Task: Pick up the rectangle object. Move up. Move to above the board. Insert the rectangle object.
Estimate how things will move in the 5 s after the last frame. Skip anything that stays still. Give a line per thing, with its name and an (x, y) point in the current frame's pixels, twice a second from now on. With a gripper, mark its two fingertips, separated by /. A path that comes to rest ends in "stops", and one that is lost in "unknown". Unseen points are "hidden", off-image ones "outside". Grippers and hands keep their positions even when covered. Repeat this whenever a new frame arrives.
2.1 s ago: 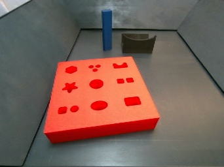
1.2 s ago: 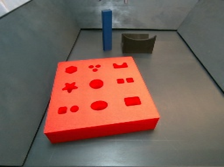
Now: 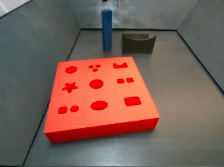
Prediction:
blue rectangular peg: (107, 30) (107, 30) (108, 31) (108, 30) (107, 27) (107, 23) (106, 18) (105, 13) (104, 7) (104, 9) (105, 10)
gripper: (121, 8)/(107, 3) (119, 22)/(106, 15) (115, 23)/(107, 19) (114, 22)/(108, 20) (114, 21)/(108, 19) (113, 16)/(106, 14) outside outside outside outside outside

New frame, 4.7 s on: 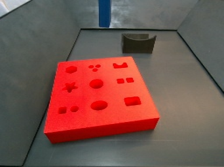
blue rectangular peg: (105, 10) (105, 11) (103, 11) (101, 11) (105, 13) (118, 21) (130, 29) (137, 38) (144, 40) (145, 43) (142, 49)
gripper: outside outside outside outside outside outside outside (153, 23)/(143, 14) (159, 24)/(149, 16) (157, 30)/(148, 21) (153, 38)/(145, 28)

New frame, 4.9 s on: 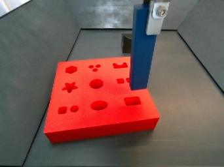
blue rectangular peg: (142, 47) (141, 55) (139, 62) (137, 66) (137, 67) (137, 68) (135, 70) (135, 72) (136, 75) (137, 77) (134, 81)
gripper: (154, 35)/(146, 26) (149, 47)/(142, 37) (148, 54)/(141, 44) (148, 58)/(141, 48) (150, 57)/(142, 47) (148, 60)/(140, 49) (146, 62)/(139, 52) (144, 65)/(137, 55) (149, 72)/(142, 62) (147, 74)/(140, 63) (144, 78)/(137, 68)

